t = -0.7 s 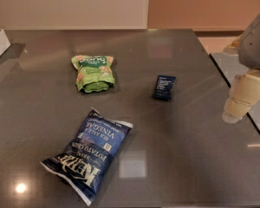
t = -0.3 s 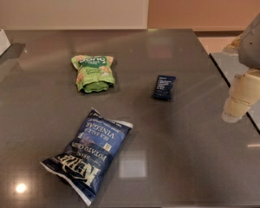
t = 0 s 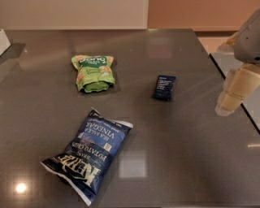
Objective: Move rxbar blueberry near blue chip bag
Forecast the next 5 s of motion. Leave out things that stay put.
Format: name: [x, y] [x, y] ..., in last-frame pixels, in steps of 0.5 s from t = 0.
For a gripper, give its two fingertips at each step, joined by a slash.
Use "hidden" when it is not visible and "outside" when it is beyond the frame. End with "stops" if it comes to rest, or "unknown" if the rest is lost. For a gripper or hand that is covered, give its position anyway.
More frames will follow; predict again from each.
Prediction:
small dark blue RXBAR snack bar: [165, 88] [165, 88] [165, 88] [165, 88] [165, 88] [165, 88] [165, 88] [164, 86] [162, 84] [161, 83] [160, 87]
robot gripper with tan fingers: [222, 113]/[219, 50] [205, 104]/[206, 48] [188, 102]/[190, 54] [176, 103]/[177, 61] [172, 104]/[174, 65] [169, 104]/[173, 70] [166, 102]/[171, 72] [166, 97]/[169, 75] [165, 92]/[167, 78] [164, 90]/[165, 80] [161, 89]/[160, 84]

